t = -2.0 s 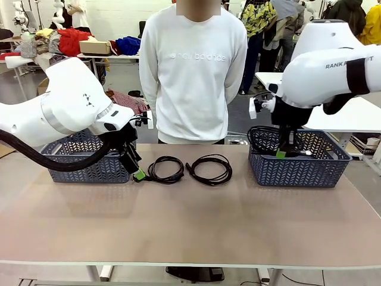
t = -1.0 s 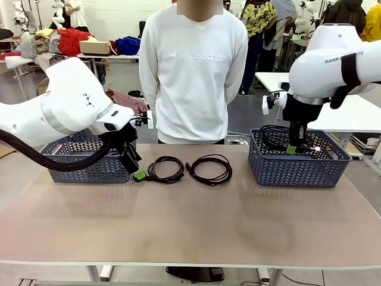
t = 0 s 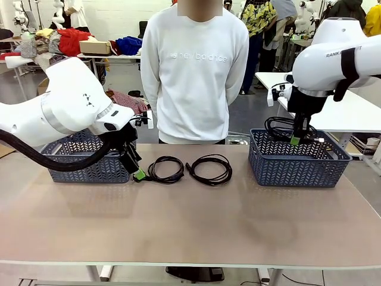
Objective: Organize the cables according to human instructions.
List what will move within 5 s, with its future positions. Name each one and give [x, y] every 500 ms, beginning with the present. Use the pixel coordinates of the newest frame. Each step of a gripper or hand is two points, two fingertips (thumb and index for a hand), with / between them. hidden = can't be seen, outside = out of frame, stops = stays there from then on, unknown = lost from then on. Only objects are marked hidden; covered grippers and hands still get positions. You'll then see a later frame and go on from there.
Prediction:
black coiled cable with silver connector: [291, 131] [291, 135] [286, 135] [285, 147] [283, 157] stops
robot's right gripper: [294, 142]/[294, 144] [293, 145]/[293, 147] [290, 146]/[290, 148] [289, 145]/[290, 150] [290, 139]/[293, 152] [291, 137]/[295, 152] [292, 138]/[295, 152] [291, 133]/[292, 147] [289, 139]/[286, 153] [273, 151]/[269, 166] [266, 159]/[262, 175]

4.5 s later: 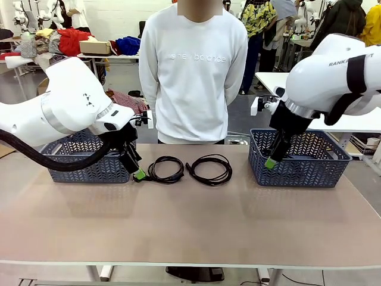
hand on the left: outside outside outside outside [152, 142]/[150, 145] [152, 142]/[150, 146] [158, 142]/[157, 146] stops
hand on the right: outside outside outside [267, 111]/[279, 116] [271, 114]/[283, 122] [271, 114]/[283, 122] [277, 113]/[288, 122] outside outside outside outside
robot's right gripper: [273, 151]/[269, 166] [266, 159]/[262, 175] [267, 159]/[263, 175] [267, 159]/[263, 175] [267, 159]/[263, 174] [267, 159]/[263, 174] [263, 159]/[259, 175] [237, 164]/[229, 179] [221, 165]/[212, 179] stops

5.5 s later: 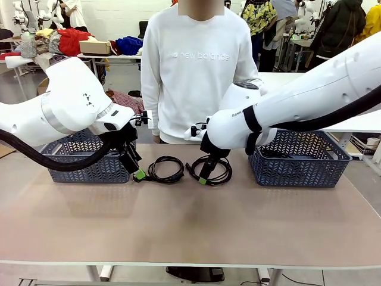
black coiled cable: [210, 170] [210, 170] [210, 170] [210, 170] [210, 170] [210, 170] [213, 166] [216, 161] [215, 145] [230, 134] [254, 125]
robot's right gripper: [212, 170]/[202, 183] [206, 168]/[194, 180] [203, 171]/[191, 182] [202, 173]/[191, 185] [200, 176]/[190, 185] [197, 179]/[193, 183] [196, 180]/[195, 181] [204, 172]/[203, 173] [207, 155]/[206, 156] [228, 146]/[227, 148] [254, 137]/[254, 138]

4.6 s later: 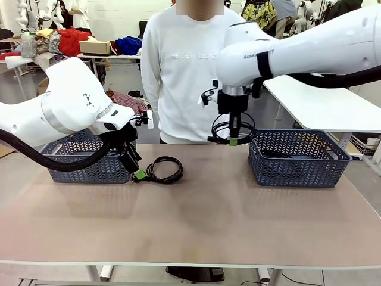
black coiled cable: [233, 132] [259, 124] [274, 127] [289, 130] [290, 134] [285, 147] [282, 155] stops
robot's right gripper: [233, 144]/[233, 145] [259, 137]/[259, 138] [278, 138]/[278, 140] [289, 143]/[290, 144] [292, 147]/[292, 149] [289, 147]/[289, 152] [288, 140]/[288, 150] [288, 137]/[289, 150] [289, 138]/[289, 151] [286, 136]/[285, 149] [278, 136]/[272, 149]

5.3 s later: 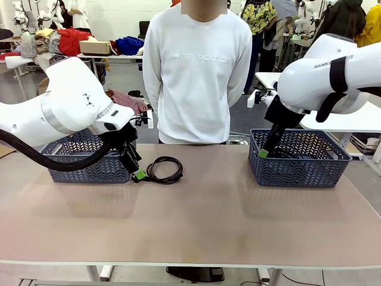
hand on the left: outside outside outside outside [115, 120]/[107, 130] [115, 122]/[107, 133] [114, 126]/[106, 136] [113, 130]/[105, 139] stops
robot's left gripper: [142, 177]/[140, 160] [142, 177]/[140, 160] [142, 177]/[140, 160] [142, 177]/[140, 160] [142, 177]/[140, 160] [142, 177]/[140, 160] [142, 177]/[141, 160] [151, 172]/[155, 154] [155, 177]/[161, 161] [156, 180]/[161, 164] [157, 180]/[162, 164]
robot's right gripper: [269, 142]/[261, 156] [258, 157]/[249, 171] stops

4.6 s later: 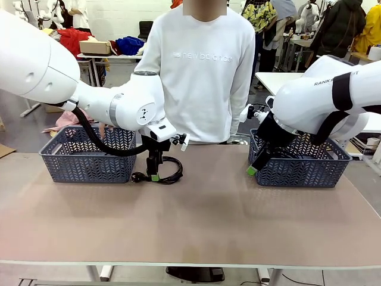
black coiled power cord: [161, 171] [161, 171] [161, 171] [161, 171] [161, 171] [161, 171] [161, 171] [160, 172] [160, 156] [152, 134] [126, 117]
hand on the left: [111, 130]/[102, 139] [111, 130]/[103, 139] [111, 130]/[103, 139] [110, 130]/[102, 141] [109, 130]/[101, 140] [108, 130]/[101, 140] [109, 129]/[101, 139] [109, 126]/[102, 134] outside outside [158, 144]/[155, 149]
robot's left gripper: [156, 180]/[161, 164] [157, 180]/[162, 165] [158, 184]/[162, 169] [157, 189]/[162, 174] [157, 187]/[161, 174] [158, 187]/[160, 179] [160, 184]/[160, 182] [160, 183]/[161, 181] [163, 169]/[164, 167] [154, 140]/[155, 137] [128, 124]/[129, 121]

